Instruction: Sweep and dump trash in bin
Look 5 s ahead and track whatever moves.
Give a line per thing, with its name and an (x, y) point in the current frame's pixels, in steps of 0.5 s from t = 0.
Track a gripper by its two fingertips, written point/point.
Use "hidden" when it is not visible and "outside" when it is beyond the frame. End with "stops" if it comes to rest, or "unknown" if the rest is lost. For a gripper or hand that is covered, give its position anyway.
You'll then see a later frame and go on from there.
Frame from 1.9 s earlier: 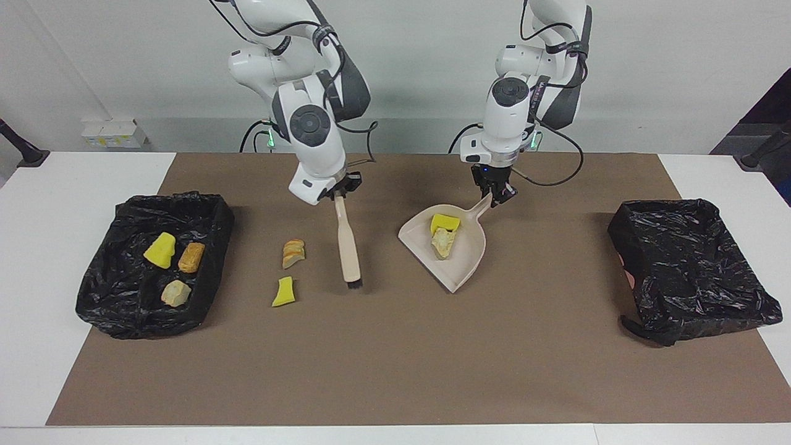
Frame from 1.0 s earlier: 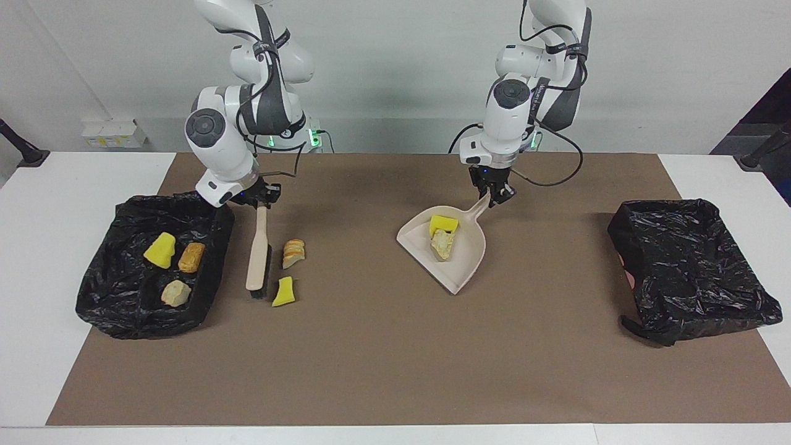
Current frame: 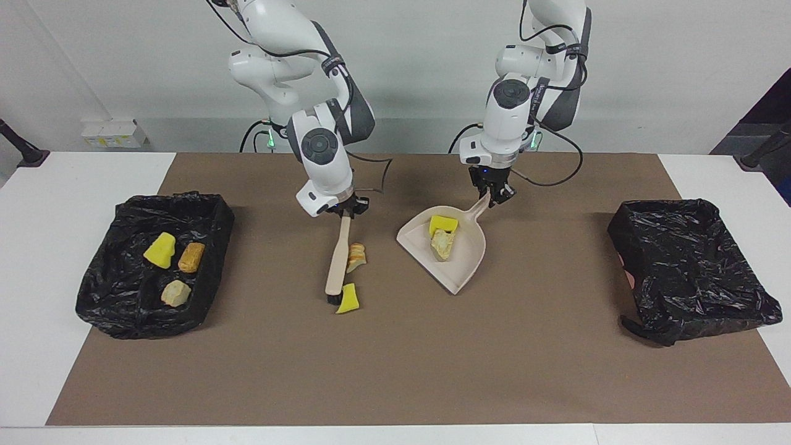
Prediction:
beige hand brush: (337, 262) (378, 262) (419, 242) (415, 237) (403, 265) (415, 270) (428, 254) (425, 233) (405, 225) (395, 208) (414, 186)
beige dustpan: (445, 245) (445, 245) (445, 245) (446, 246) (453, 249) (455, 251) (455, 251) (454, 250) (468, 252) (500, 236) (566, 222)
yellow sponge wedge: (349, 299) (388, 304) (423, 290) (423, 290) (426, 289) (435, 281) (451, 268) (457, 260) (484, 273) (523, 258) (591, 245)
striped croissant piece: (356, 257) (398, 261) (440, 244) (443, 249) (447, 254) (448, 253) (451, 249) (454, 240) (461, 253) (495, 238) (559, 226)
yellow sponge block: (444, 225) (444, 225) (448, 226) (442, 230) (445, 234) (446, 235) (446, 234) (447, 230) (451, 236) (482, 222) (541, 208)
pale bread chunk: (441, 244) (443, 244) (461, 245) (465, 246) (472, 249) (473, 251) (473, 251) (473, 248) (487, 251) (522, 235) (588, 221)
robot's left gripper: (482, 200)/(491, 206) (482, 200)/(491, 206) (482, 200)/(491, 206) (482, 200)/(491, 206) (482, 201)/(491, 206) (482, 201)/(491, 206) (482, 201)/(491, 206) (481, 201)/(491, 206) (487, 200)/(497, 204) (513, 180)/(524, 183) (573, 160)/(586, 163)
robot's right gripper: (343, 216)/(352, 216) (380, 216)/(389, 216) (412, 195)/(420, 194) (402, 190)/(411, 188) (374, 226)/(383, 224) (386, 235)/(394, 232) (394, 214)/(402, 211) (391, 195)/(398, 191) (374, 186)/(383, 183) (376, 164)/(385, 163) (404, 143)/(412, 143)

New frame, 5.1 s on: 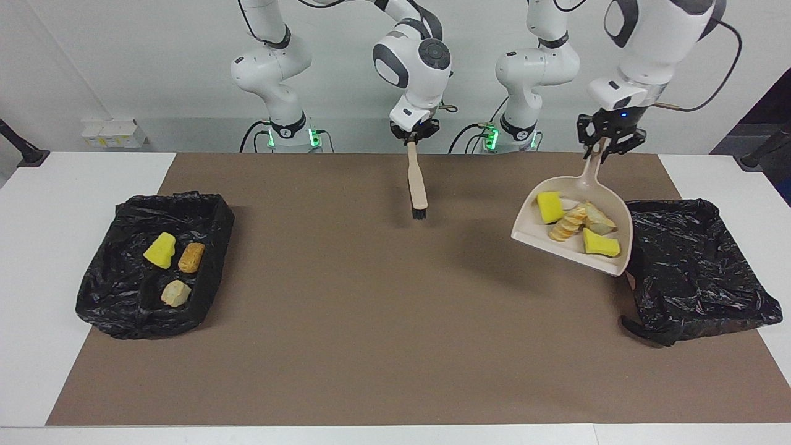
beige dustpan: (576, 220) (666, 219) (711, 218) (740, 228) (752, 231) (758, 232) (756, 238) (767, 226) (709, 229) (616, 243) (524, 257)
yellow sponge wedge: (601, 244) (691, 242) (721, 243) (716, 259) (705, 270) stops
striped croissant piece: (569, 224) (658, 220) (698, 220) (692, 242) (680, 254) stops
yellow sponge block: (550, 206) (640, 201) (690, 199) (708, 212) (713, 220) (718, 227) (710, 239) stops
pale bread chunk: (597, 219) (689, 218) (734, 222) (731, 239) (716, 250) (711, 256) stops
robot's left gripper: (589, 157)/(603, 161) (687, 158)/(701, 163) (762, 162)/(776, 168) outside outside outside outside outside outside (665, 192)/(681, 195) (523, 191)/(537, 191)
robot's right gripper: (406, 144)/(414, 144) (415, 149)/(423, 149) (415, 149)/(422, 149) (412, 150)/(425, 150) (406, 162)/(429, 163) (359, 157)/(392, 162) (300, 156)/(337, 161) (258, 159)/(300, 164) (239, 157)/(283, 162) (226, 155)/(270, 161) (223, 155)/(267, 161)

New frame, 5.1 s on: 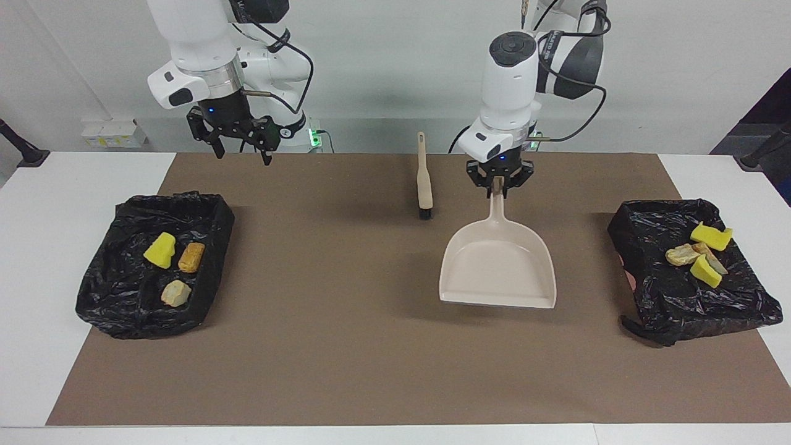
beige dustpan: (497, 261) (443, 279) (430, 294) (425, 296) (417, 293) stops
robot's left gripper: (490, 196)/(503, 196) (428, 218)/(440, 219) (413, 237)/(425, 236) (404, 236)/(415, 235) (401, 236)/(416, 236) (425, 226)/(460, 224) (497, 200)/(535, 199) (562, 185)/(600, 188) (603, 174)/(644, 175) (621, 150)/(666, 150) (620, 142)/(664, 142)

